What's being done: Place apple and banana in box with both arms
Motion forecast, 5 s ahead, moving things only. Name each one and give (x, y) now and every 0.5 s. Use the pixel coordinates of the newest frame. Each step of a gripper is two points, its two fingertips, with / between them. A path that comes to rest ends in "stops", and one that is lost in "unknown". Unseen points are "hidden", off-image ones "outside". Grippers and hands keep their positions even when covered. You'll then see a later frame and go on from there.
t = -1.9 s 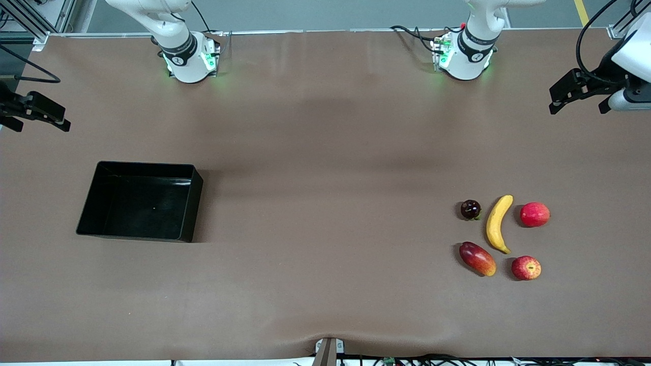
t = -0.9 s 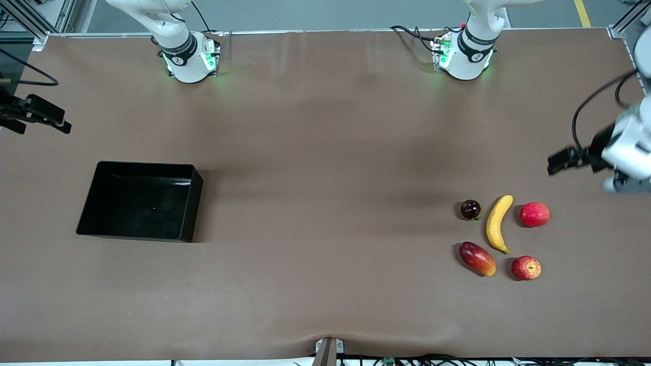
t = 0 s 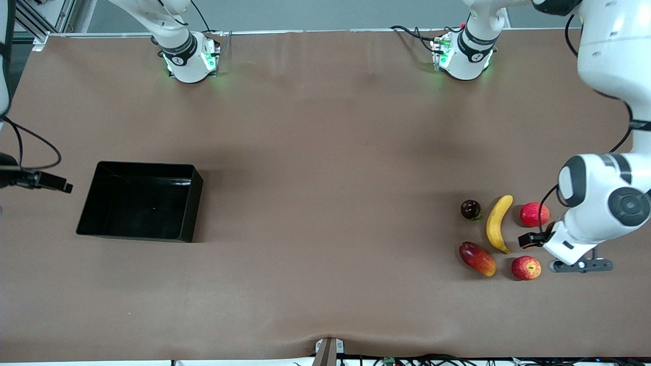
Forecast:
black box: (140, 201) (140, 201) (140, 201) (142, 200) (143, 197) (161, 194) (201, 192) (272, 194) (327, 199) (339, 200) (348, 200)
red-yellow apple: (526, 268) (526, 268) (526, 268) (527, 270) (531, 273) (539, 266) (544, 249) (506, 232) (491, 220) (448, 204) (409, 192)
robot's left gripper: (525, 246)/(557, 244) (521, 258)/(552, 260) (517, 262)/(548, 266) (518, 265)/(540, 268) (520, 270)/(542, 273) (537, 262)/(562, 265) (531, 243)/(558, 245) (492, 227)/(517, 225) (479, 217)/(503, 213) (442, 204)/(465, 198) (391, 185)/(413, 180)
robot's right gripper: (35, 186)/(70, 189) (53, 202)/(82, 205) (68, 214)/(94, 215) (88, 207)/(99, 207) (95, 202)/(97, 202) (102, 204)/(103, 204) (149, 205)/(150, 205) (218, 199)/(220, 199) (278, 198)/(279, 198) (297, 199)/(299, 199) (281, 203)/(301, 203)

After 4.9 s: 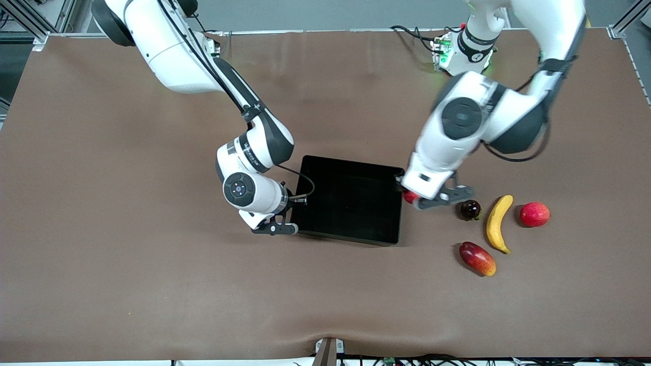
red-yellow apple: (416, 192) (389, 193) (368, 197) (365, 195) stops
robot's left gripper: (403, 189)/(425, 183) (366, 185)/(387, 182) (358, 192)/(378, 192) (357, 190)/(376, 191) (352, 189)/(378, 190) (376, 205)/(407, 207) (449, 212)/(482, 217) (488, 215)/(520, 225) (486, 218)/(513, 231) (486, 219)/(508, 229) (489, 223)/(499, 226)
robot's right gripper: (287, 203)/(303, 203) (245, 199)/(274, 200) (180, 209)/(210, 215) (112, 211)/(144, 218) (53, 183)/(91, 188) (44, 152)/(83, 155) (66, 136)/(106, 137) (54, 140)/(95, 139) (43, 133)/(86, 133) (33, 132)/(77, 132) (35, 133)/(79, 134)

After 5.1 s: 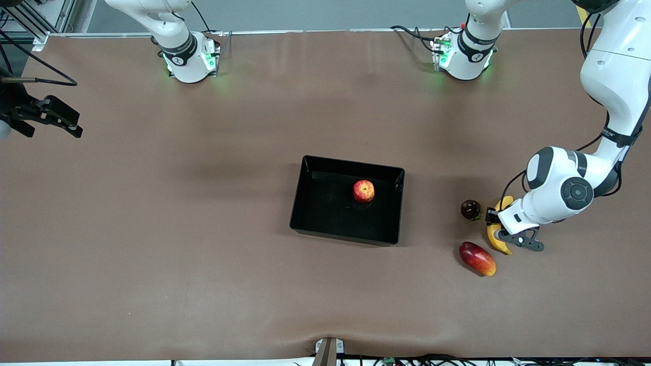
yellow banana: (497, 225) (478, 214) (457, 204) (389, 188) (349, 191) (333, 196) stops
robot's left gripper: (489, 224)/(499, 227) (483, 220)/(494, 223) (446, 207)/(458, 208) (378, 187)/(390, 188) (339, 189)/(350, 191) (322, 193)/(333, 195) (320, 193)/(330, 195) (322, 198)/(331, 201) (315, 201)/(337, 206) (317, 199)/(346, 204) (374, 202)/(410, 201)

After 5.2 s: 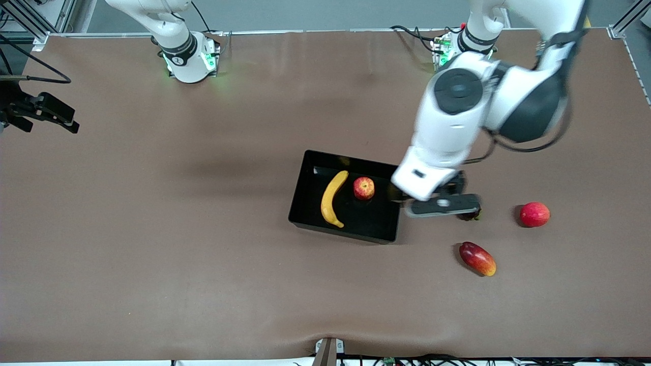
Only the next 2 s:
robot's left gripper: (402, 204)/(440, 200) (479, 188)/(521, 177) (516, 155)/(560, 148) (539, 124)/(584, 118) (534, 115)/(578, 114)

